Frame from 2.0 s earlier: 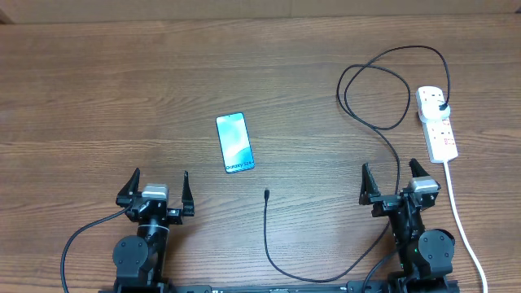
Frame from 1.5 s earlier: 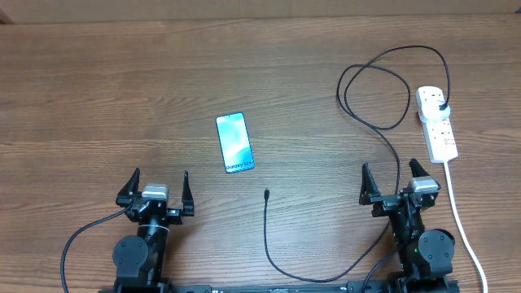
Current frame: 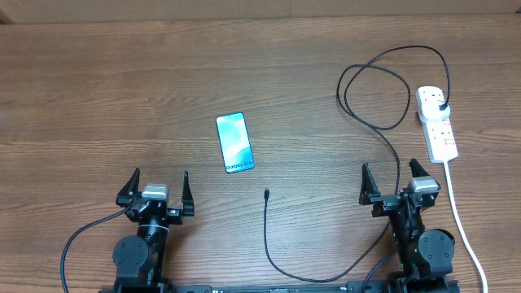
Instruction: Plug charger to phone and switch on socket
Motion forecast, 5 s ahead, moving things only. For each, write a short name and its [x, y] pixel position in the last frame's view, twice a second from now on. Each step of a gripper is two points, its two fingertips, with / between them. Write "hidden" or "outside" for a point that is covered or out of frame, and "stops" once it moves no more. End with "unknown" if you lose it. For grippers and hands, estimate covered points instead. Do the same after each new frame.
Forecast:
robot's left gripper: [140, 171]/[185, 173] [140, 171]/[185, 173] [140, 171]/[185, 173] [140, 171]/[185, 173] [140, 171]/[185, 173] [155, 167]/[199, 178] [169, 145]/[210, 153] [191, 160]/[225, 144] [211, 167]/[247, 156] [212, 147]/[250, 137] [217, 154]/[252, 145]

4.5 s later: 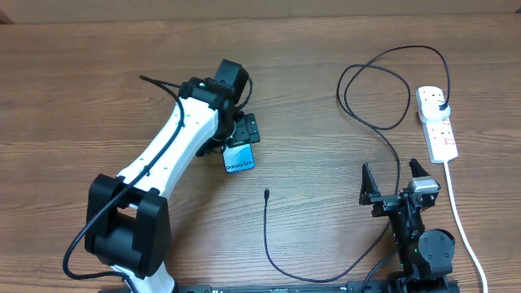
blue-screen Galaxy smartphone: [235, 142] [235, 142] [235, 142] [235, 142] [235, 142] [235, 142] [236, 143] [241, 150] stops
robot's left gripper: [212, 147]/[250, 137] [217, 154]/[252, 145] [220, 156]/[255, 148] [222, 152]/[256, 143] [219, 149]/[253, 141] [220, 149]/[254, 142] [225, 148]/[251, 143] [227, 155]/[256, 152] [227, 157]/[262, 153] stops

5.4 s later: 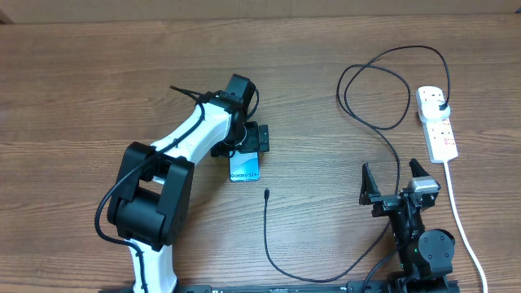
robot's left gripper: [230, 153]/[265, 150] [235, 152]/[269, 150] [234, 153]/[269, 150] [232, 159]/[266, 156] [238, 165]/[270, 160] [231, 167]/[264, 158] [229, 163]/[263, 154] [224, 153]/[258, 142] [224, 153]/[258, 143] [224, 146]/[258, 135] [225, 147]/[259, 136]

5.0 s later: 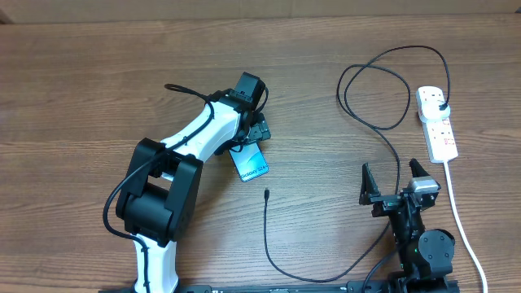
blue-screen Galaxy smartphone: [243, 151] [250, 152] [256, 152] [257, 152] [257, 152] [257, 152] [255, 152] [255, 153] [263, 166] [271, 167] [272, 164]
robot's left gripper: [225, 147]/[259, 136] [233, 153]/[267, 148] [243, 155]/[278, 158] [240, 155]/[275, 151] [239, 156]/[274, 151] [237, 152]/[272, 147] [242, 148]/[266, 145] [243, 148]/[265, 142] [257, 164]/[274, 155] [264, 164]/[277, 154] [264, 160]/[277, 152]
robot's right gripper: [367, 166]/[411, 161] [367, 166]/[411, 161] [367, 166]/[411, 161] [367, 166]/[411, 161] [367, 166]/[411, 162] [367, 166]/[411, 161] [367, 166]/[411, 161] [367, 166]/[411, 161] [376, 161]/[422, 159] [343, 180]/[380, 163] [348, 182]/[384, 169]

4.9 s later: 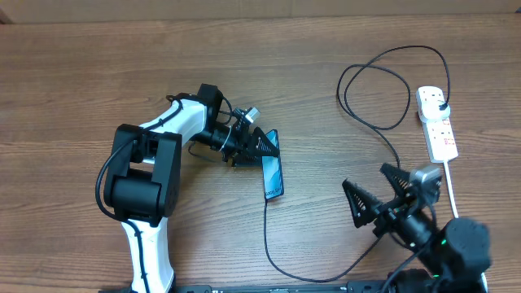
blue-screen Galaxy smartphone: [272, 164] [272, 162] [272, 162] [273, 161] [277, 146] [276, 124] [272, 98] [273, 85] [276, 84] [268, 102] [251, 143]
robot's left gripper: [265, 161]/[277, 153] [264, 159]/[276, 151] [264, 159]/[276, 151] [264, 159]/[277, 151] [267, 155]/[277, 145] [273, 133]/[273, 124] [276, 83]/[275, 80] [277, 79]/[276, 77] [277, 77]/[277, 77] [277, 90]/[277, 90] [253, 145]/[253, 145]
robot's right gripper: [347, 182]/[383, 167] [330, 157]/[349, 155] [274, 176]/[297, 174] [266, 179]/[281, 177] [275, 176]/[275, 176] [279, 138]/[279, 138] [271, 118]/[271, 118] [270, 103]/[270, 103] [269, 102]/[269, 102] [273, 109]/[281, 111] [299, 147]/[325, 162]

